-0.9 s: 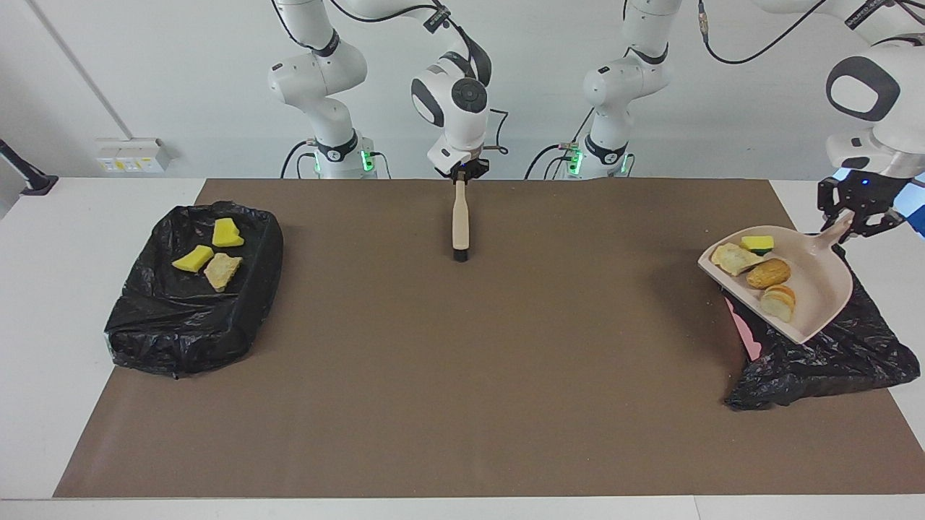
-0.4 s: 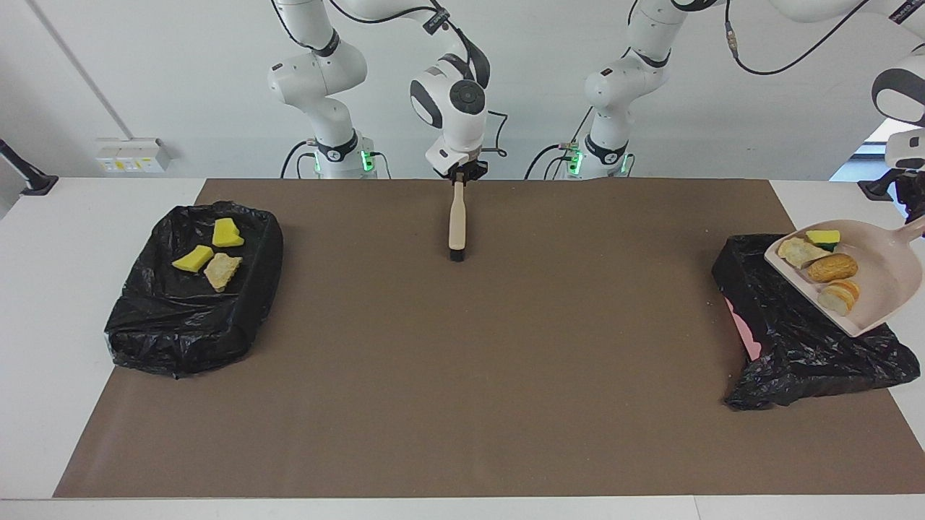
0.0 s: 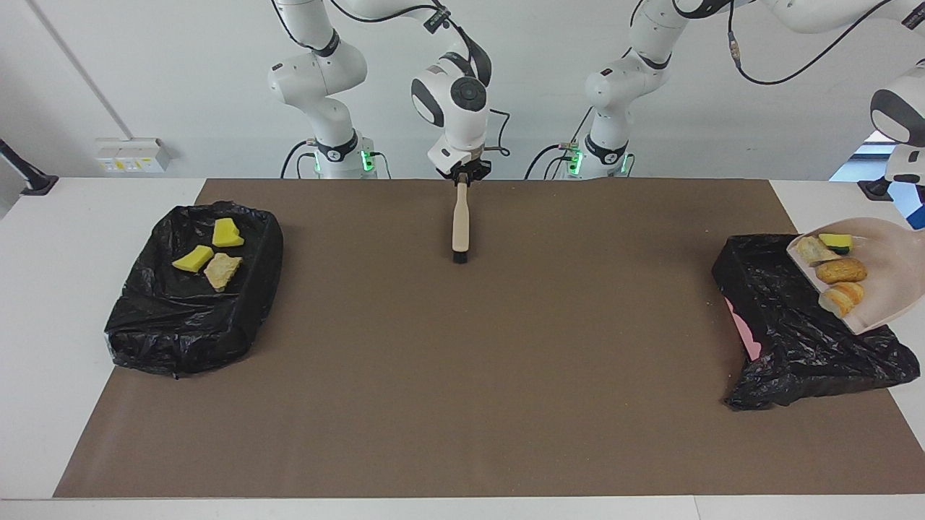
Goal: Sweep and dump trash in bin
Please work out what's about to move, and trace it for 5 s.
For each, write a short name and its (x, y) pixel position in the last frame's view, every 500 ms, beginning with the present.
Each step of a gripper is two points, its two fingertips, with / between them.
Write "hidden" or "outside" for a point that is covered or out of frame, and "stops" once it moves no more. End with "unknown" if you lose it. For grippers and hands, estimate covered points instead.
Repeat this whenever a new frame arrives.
beige dustpan: (870, 272) (886, 262) (889, 254) (803, 286) (699, 317) (602, 334) (527, 342) (485, 356) (463, 360) (450, 357) (449, 357)
yellow-green sponge: (835, 243) (814, 256) (812, 263) hidden (812, 263) stops
brown bread roll: (841, 270) (821, 294) (825, 298) hidden (825, 298) stops
pale golden pastry: (843, 298) (796, 303) (796, 303) hidden (796, 303) stops
crusty bread chunk: (814, 251) (788, 264) (788, 264) hidden (788, 264) stops
robot's left gripper: outside outside outside (859, 231)/(875, 241) (728, 257)/(743, 265) (598, 272)/(613, 274) (505, 277)/(520, 278) (467, 299)/(481, 299) (451, 305)/(465, 305) (441, 299)/(469, 301) (489, 281)/(533, 283)
robot's right gripper: (457, 184)/(467, 185) (443, 198)/(480, 199) (405, 214)/(447, 218) (316, 214)/(363, 216) (224, 189)/(275, 192) (195, 153)/(247, 156) (187, 154)/(240, 156) (185, 154)/(237, 157) (189, 155)/(242, 158) (189, 155)/(242, 158) (196, 157)/(249, 160)

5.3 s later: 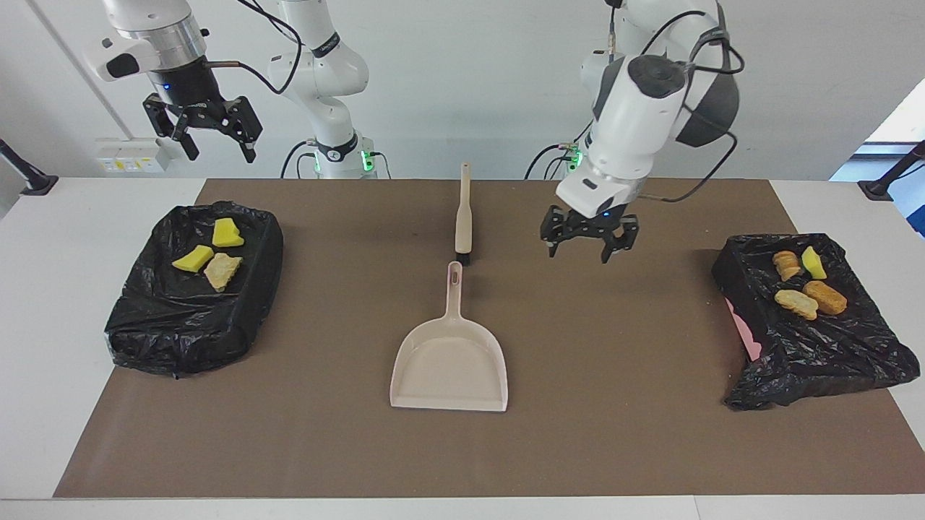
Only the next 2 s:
robot's left gripper: (557, 253)/(605, 258) (665, 198)/(717, 206) (722, 149)/(775, 155) stops

